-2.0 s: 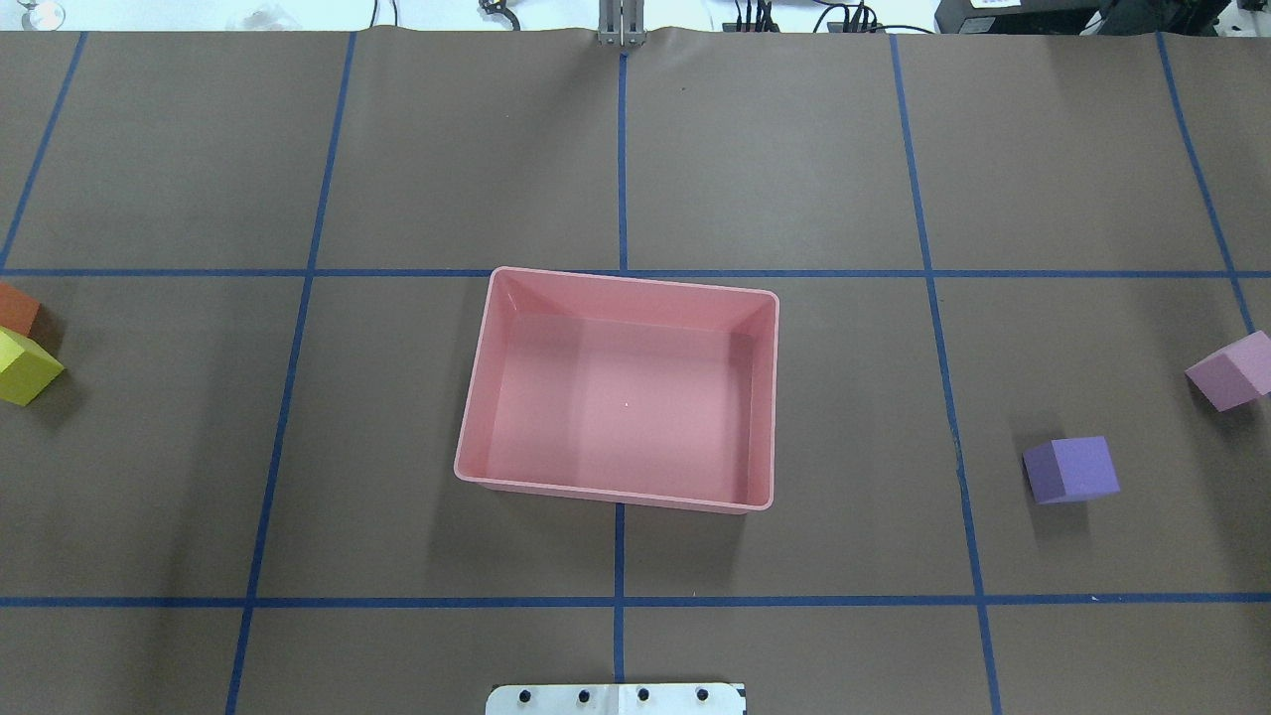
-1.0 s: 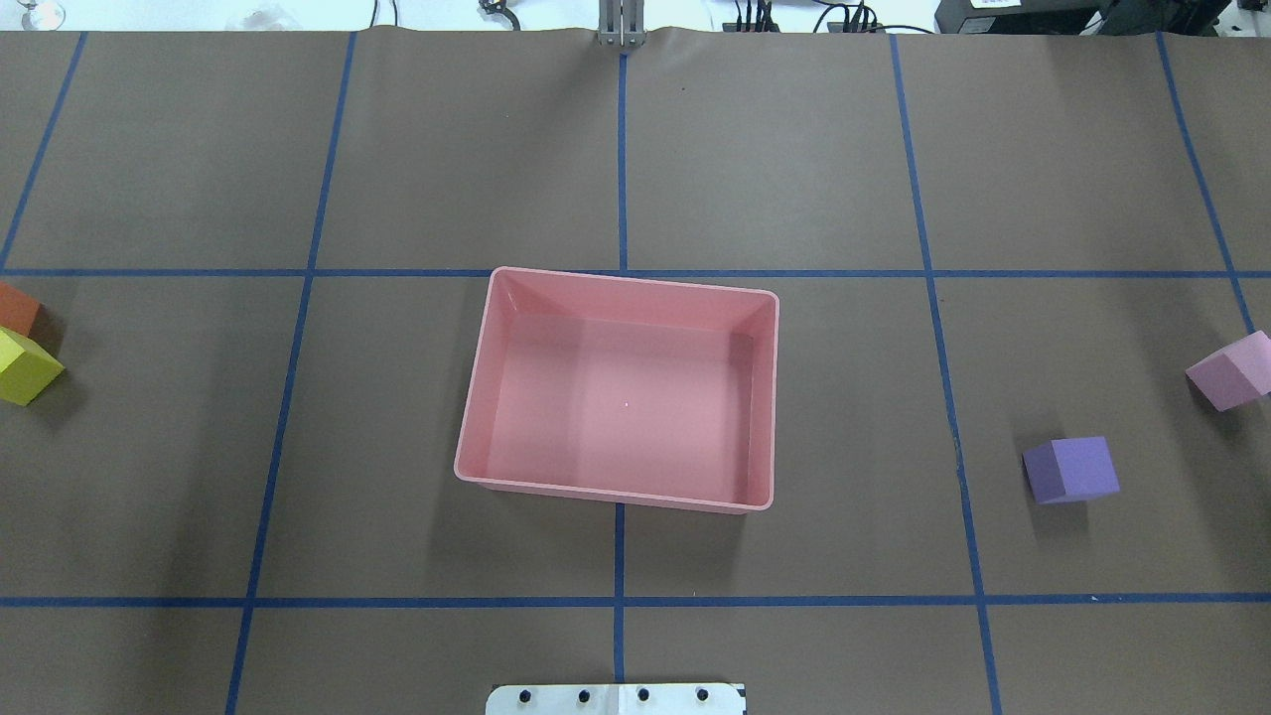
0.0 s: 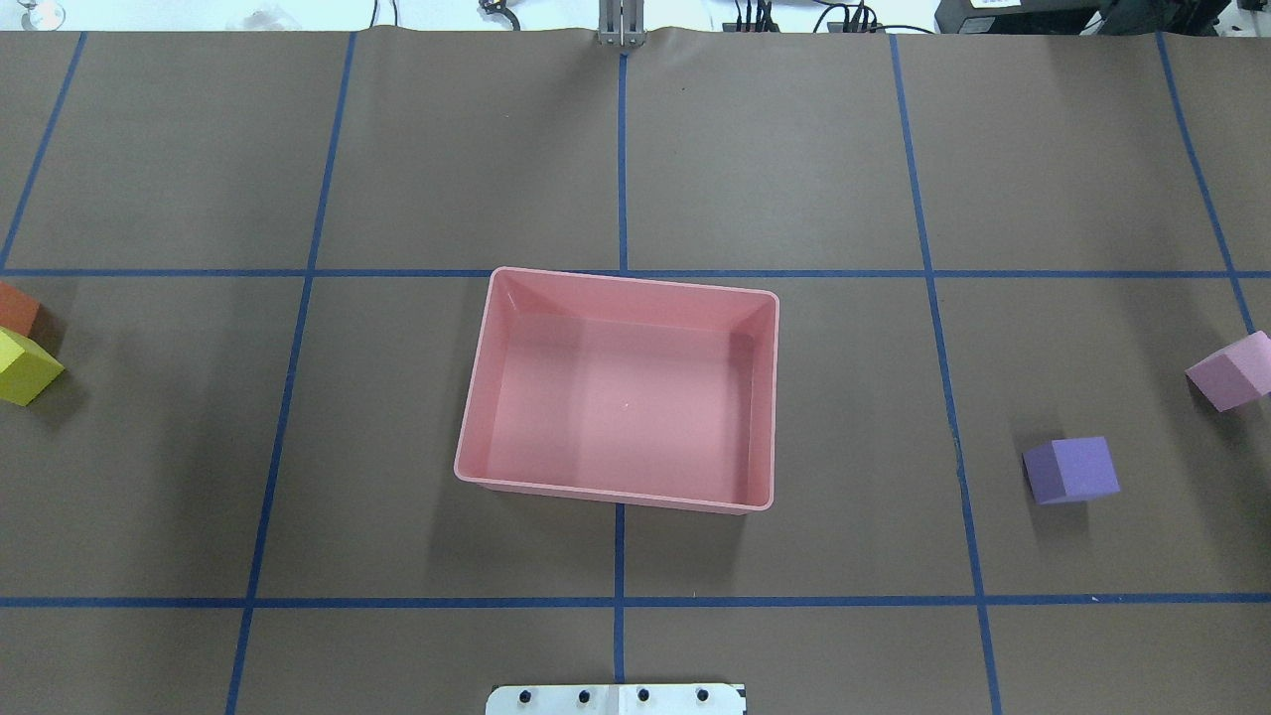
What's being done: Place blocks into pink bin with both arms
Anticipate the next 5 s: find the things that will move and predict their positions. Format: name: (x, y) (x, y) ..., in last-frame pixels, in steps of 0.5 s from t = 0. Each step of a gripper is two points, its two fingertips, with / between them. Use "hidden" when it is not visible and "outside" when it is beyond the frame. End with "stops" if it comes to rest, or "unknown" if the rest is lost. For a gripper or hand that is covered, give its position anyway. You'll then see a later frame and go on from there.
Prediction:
orange block: (10, 310) (10, 310) (10, 310) (10, 310) (9, 311) (29, 281) (116, 224) (309, 237) (510, 303) (574, 357) (582, 364)
robot's left gripper: outside outside outside/(9, 270) outside/(14, 301) outside/(8, 324) outside/(27, 300) (76, 204)/(119, 207) (275, 223)/(313, 221) (498, 310)/(537, 308) (553, 349)/(601, 347) (449, 309)/(509, 312)

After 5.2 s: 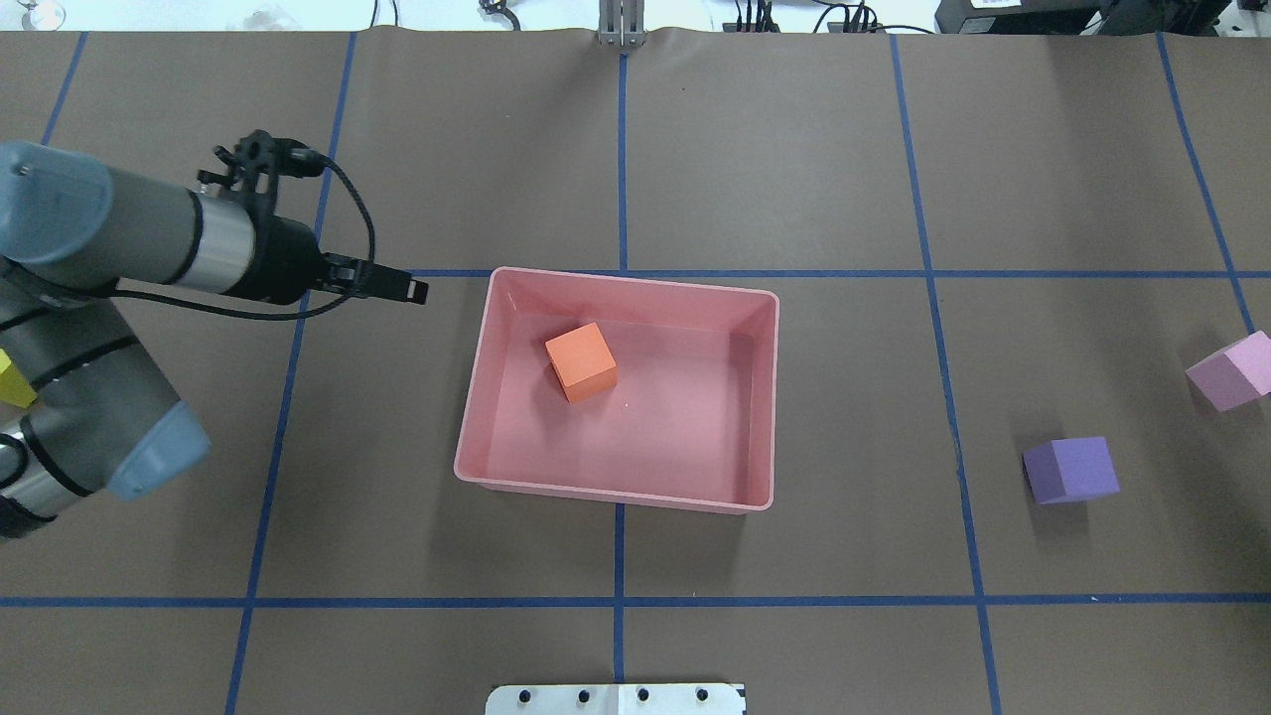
purple block: (1070, 471) (1070, 471) (1070, 471) (1070, 471) (1067, 469) (1042, 454) (923, 366) (759, 304) (682, 350) (675, 362) (675, 362)
robot's left gripper: (365, 283)/(422, 293) (138, 212)/(183, 240) (76, 194)/(118, 225) (72, 195)/(113, 226) (69, 198)/(112, 230) (69, 200)/(111, 231) (68, 202)/(111, 233) (70, 203)/(113, 233) (69, 206)/(112, 235) (28, 235)/(75, 263) outside
robot's right gripper: outside (1156, 312)/(1229, 311) (1080, 399)/(1154, 396) (1040, 453)/(1114, 446) (1028, 476)/(1101, 467) (1020, 458)/(1070, 453) (895, 358)/(939, 364) (722, 280)/(767, 297) (662, 286)/(742, 311) (747, 278)/(834, 292) (884, 238)/(973, 238)

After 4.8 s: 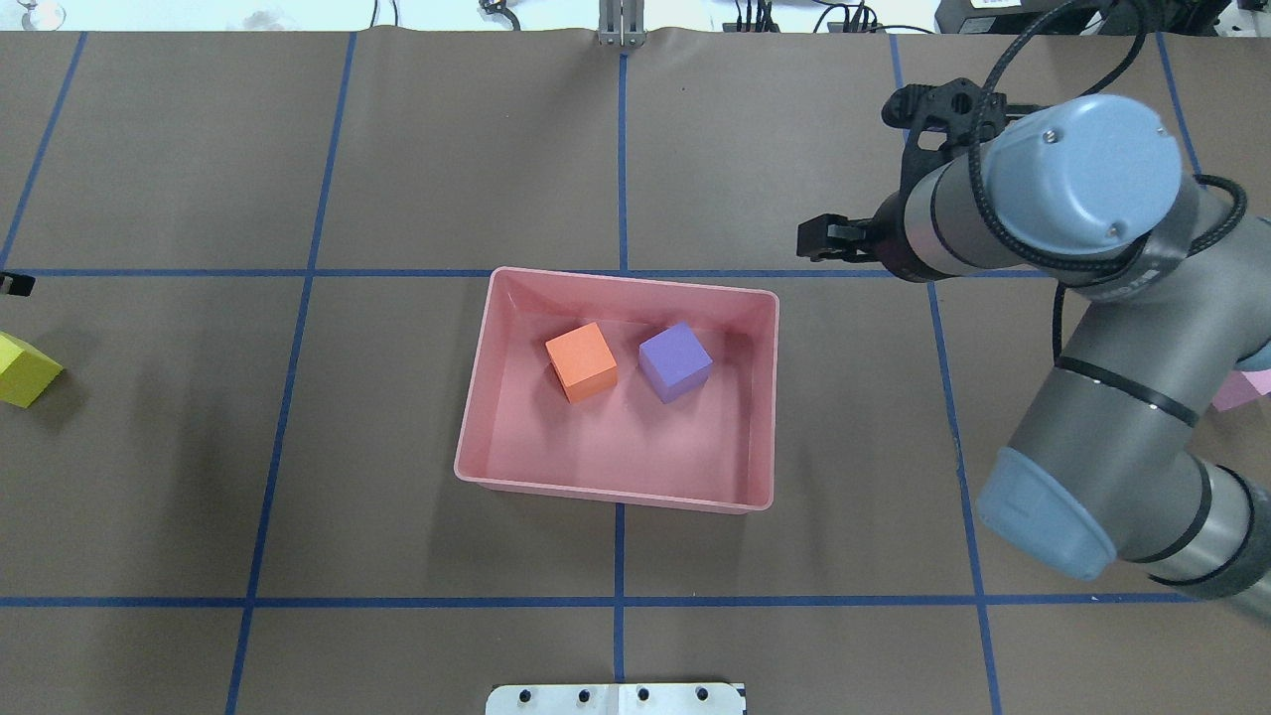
yellow block: (22, 367) (22, 367) (22, 367) (25, 365) (30, 361) (35, 357) (88, 306) (231, 244) (421, 259) (545, 362) (609, 431)
robot's left gripper: outside/(31, 287) outside outside outside/(9, 379) outside/(35, 380) (5, 349)/(46, 376) (67, 301)/(100, 324) (222, 218)/(256, 226) (426, 245)/(461, 243) (527, 343)/(568, 343) (466, 383)/(519, 387)
robot's right gripper: (818, 252)/(906, 259) (966, 237)/(1053, 231) (1037, 243)/(1122, 234) (1043, 244)/(1127, 235) (1043, 242)/(1128, 233) (1057, 235)/(1141, 224) (1142, 215)/(1223, 198) (1212, 258)/outside (1234, 301)/outside (1248, 323)/outside (1269, 351)/outside

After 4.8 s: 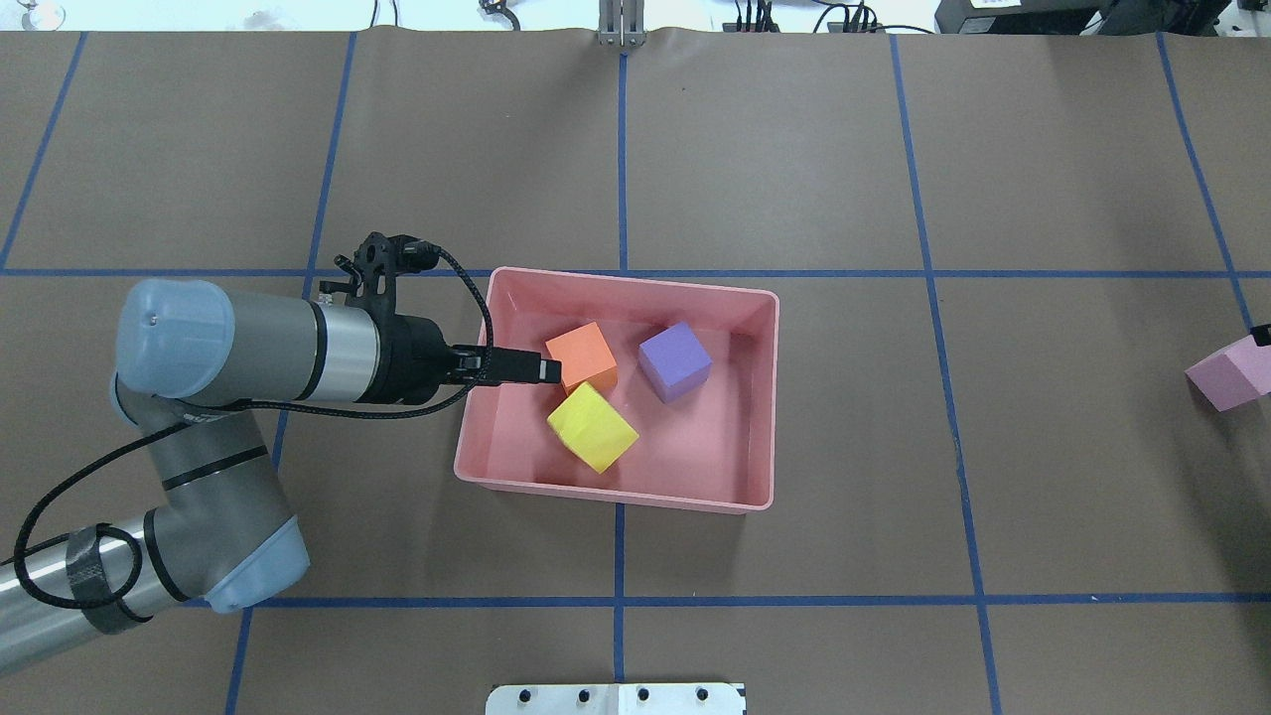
yellow block: (592, 427) (632, 435) (657, 441) (657, 441) (657, 441) (657, 441) (657, 441) (657, 441) (657, 441) (657, 441) hidden
pink block: (1233, 371) (1233, 371) (1233, 371) (1233, 371) (1233, 371) (1232, 373) (1189, 334) (1128, 278) (1018, 247) (874, 235) (728, 303)
robot's left gripper: (502, 370)/(557, 372) (422, 387)/(474, 395) (412, 388)/(463, 397) (412, 388)/(462, 397) (411, 388)/(462, 396) (410, 388)/(461, 396) (406, 383)/(457, 392) (302, 322)/(352, 344) (167, 259)/(211, 294) (17, 198)/(63, 243) outside/(12, 249)
robot's right gripper: (1261, 337)/outside outside outside (1247, 369)/outside (1235, 378)/outside (1223, 388)/outside (1188, 356)/(1226, 341) (1112, 283)/(1151, 281) (996, 247)/(1032, 257) (846, 234)/(887, 252) (643, 294)/(695, 314)

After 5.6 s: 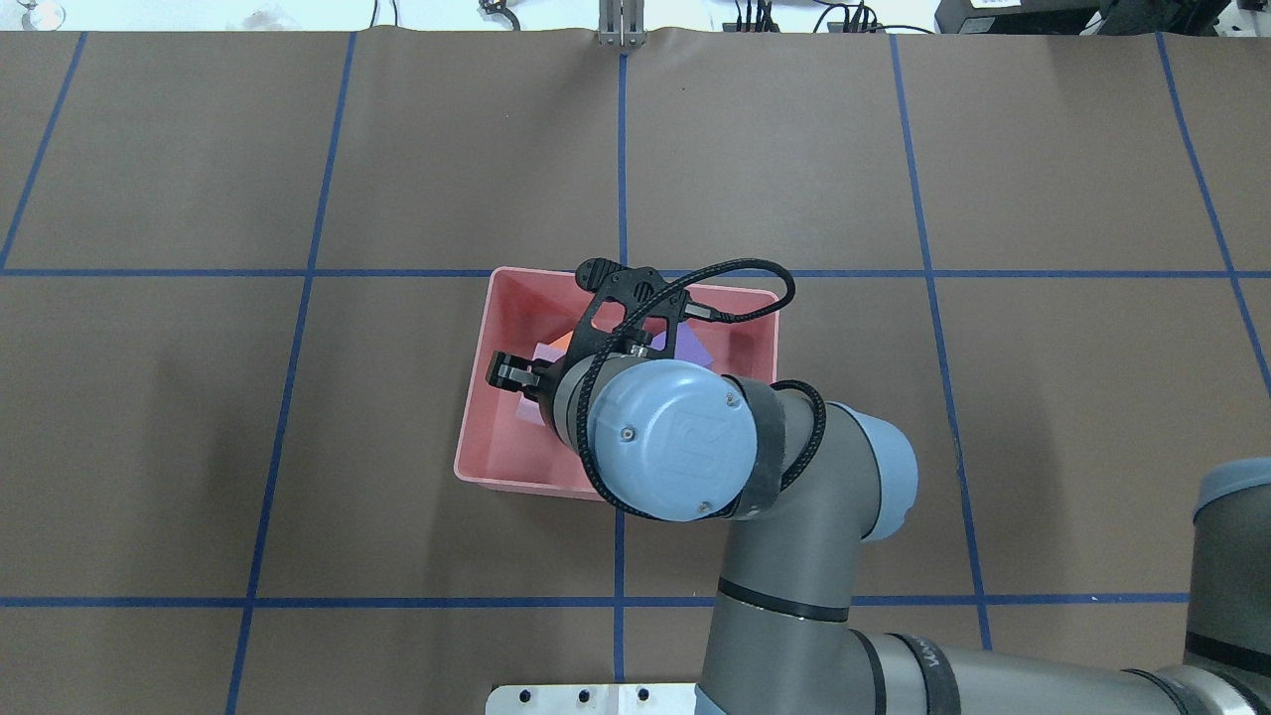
pink block: (554, 387) (566, 438) (570, 457) stops
robot's right gripper: (525, 372)/(587, 391) (521, 358)/(608, 384) (677, 235)/(762, 254) (895, 163)/(980, 161) (1054, 164)/(1137, 147) (1228, 202)/outside outside outside outside outside outside

